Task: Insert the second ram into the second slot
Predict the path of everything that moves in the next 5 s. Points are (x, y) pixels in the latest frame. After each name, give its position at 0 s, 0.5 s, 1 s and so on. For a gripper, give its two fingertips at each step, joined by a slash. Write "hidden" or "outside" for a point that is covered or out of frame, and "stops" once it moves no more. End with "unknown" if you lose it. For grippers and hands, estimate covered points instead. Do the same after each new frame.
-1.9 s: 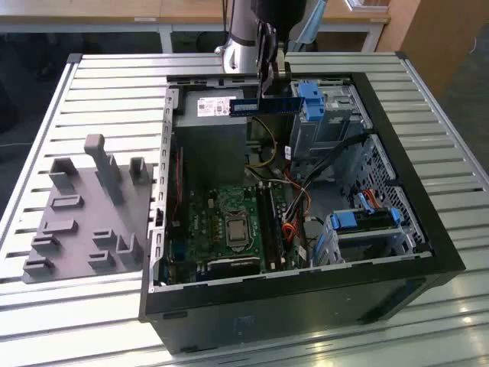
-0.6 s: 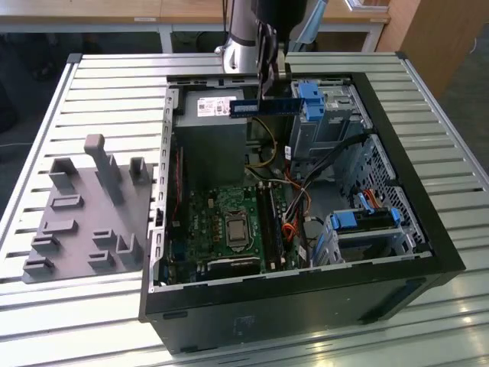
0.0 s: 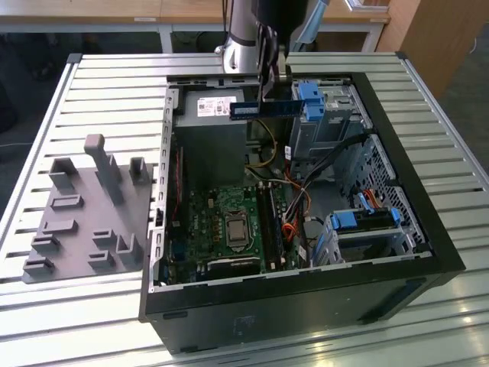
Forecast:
blue RAM stick: (267, 109) (267, 112) (268, 113) (268, 113) (268, 114) (268, 115) (269, 117) stops
black robot gripper: (265, 106)/(265, 102) (266, 108)/(266, 105) (266, 109)/(266, 106) (266, 109)/(266, 106) (266, 110)/(266, 107) (267, 112)/(267, 109) (267, 114)/(267, 111) stops

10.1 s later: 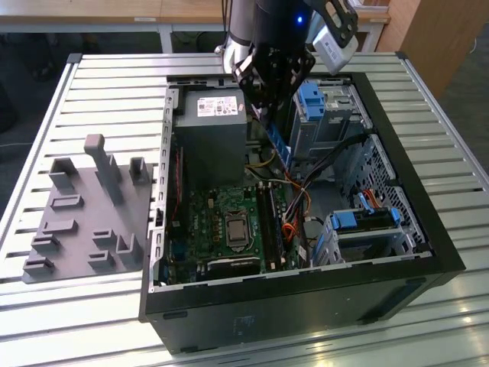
blue RAM stick: (270, 128) (270, 129) (270, 129) (270, 130) (270, 130) (270, 131) (270, 134) (270, 136) (270, 137) stops
black robot gripper: (266, 122)/(270, 120) (266, 123)/(270, 121) (266, 123)/(270, 122) (267, 123)/(270, 123) (267, 123)/(270, 123) (267, 125)/(270, 125) (267, 127)/(270, 127) (267, 129)/(271, 129) (267, 131)/(271, 131) stops

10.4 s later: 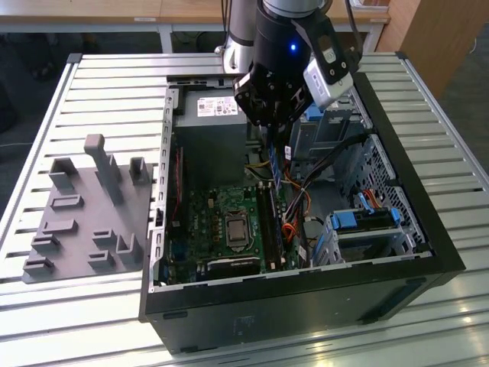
blue RAM stick: (271, 151) (271, 153) (271, 156) (271, 158) (271, 162) (271, 165) (271, 168) (271, 171) (270, 174) (270, 177) (270, 180)
black robot gripper: (269, 144)/(273, 144) (269, 146)/(273, 146) (269, 149)/(273, 149) (269, 152)/(273, 152) (269, 155)/(273, 155) (269, 158)/(273, 158) (269, 161)/(273, 161) (268, 164)/(272, 164) (268, 167)/(272, 167) (268, 170)/(271, 170) (267, 173)/(271, 173)

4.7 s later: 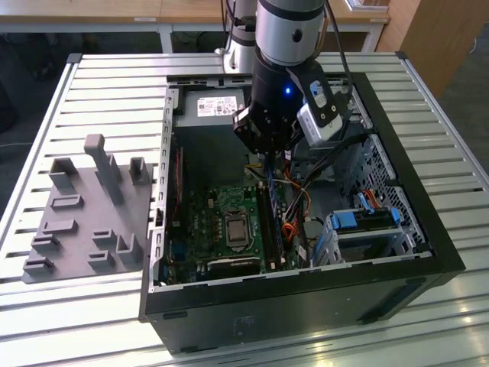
blue RAM stick: (270, 178) (270, 181) (270, 184) (269, 187) (269, 190) (269, 192) (268, 195) (268, 197) stops
black robot gripper: (267, 171)/(271, 171) (267, 174)/(271, 174) (267, 177)/(271, 177) (266, 180)/(270, 180) (266, 183)/(270, 183) (266, 186)/(269, 186) (265, 188)/(269, 188) (265, 190)/(269, 190) stops

